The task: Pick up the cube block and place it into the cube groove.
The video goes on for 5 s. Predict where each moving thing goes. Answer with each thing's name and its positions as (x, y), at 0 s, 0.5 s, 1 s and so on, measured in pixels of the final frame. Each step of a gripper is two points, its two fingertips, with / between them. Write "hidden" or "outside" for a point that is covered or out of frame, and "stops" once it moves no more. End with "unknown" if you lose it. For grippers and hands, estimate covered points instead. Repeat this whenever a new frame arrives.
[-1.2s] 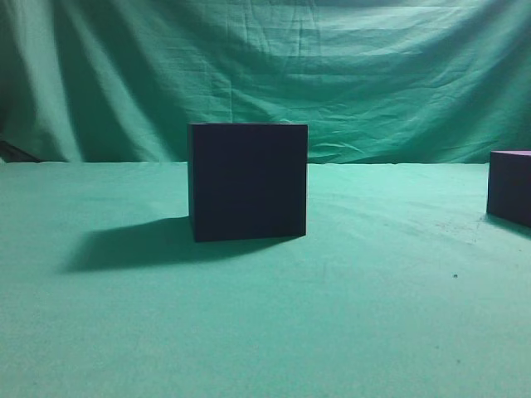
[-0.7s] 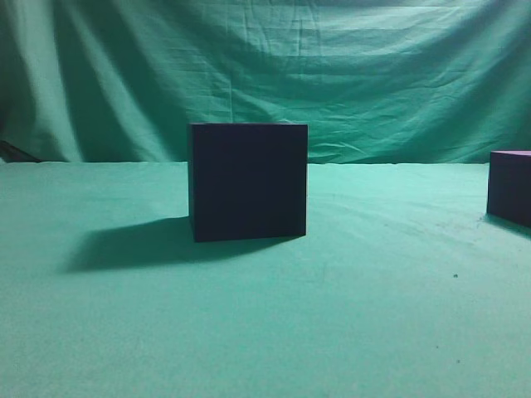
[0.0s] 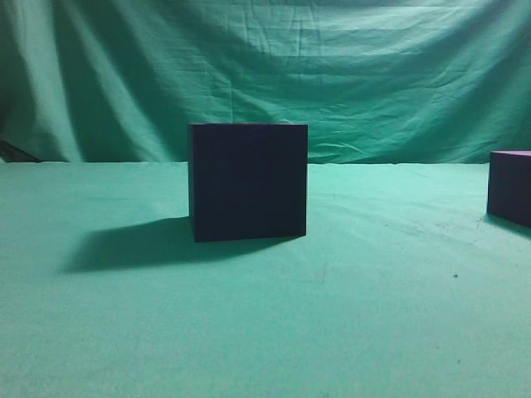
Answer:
small purple cube: (521, 188) (521, 188) (521, 188) (521, 188) (521, 188) (521, 188) (521, 188) (518, 177) (462, 102) (308, 40) (244, 69)
robot gripper: outside outside outside outside outside outside (504, 141)/(529, 141) (499, 170)/(529, 170) (440, 95)/(492, 94) (271, 29)/(355, 29) (203, 54)/(288, 57)

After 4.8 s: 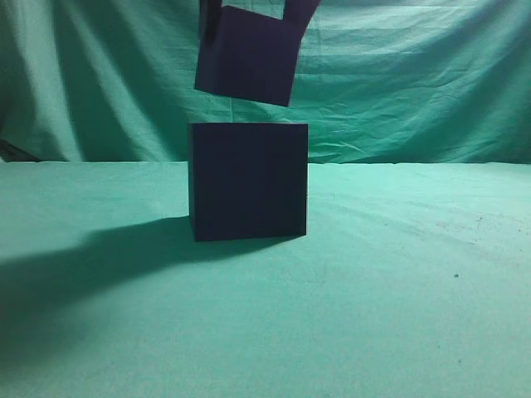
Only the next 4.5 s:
small purple cube: (248, 56) (239, 87) (266, 102) hidden hidden hidden hidden hidden hidden hidden
large dark box with cube groove: (247, 182) (248, 182) (263, 182) stops
robot gripper: (207, 43)/(293, 45) (200, 71)/(281, 74) (225, 93)/(306, 90) (213, 91)/(310, 93) outside outside outside outside outside outside

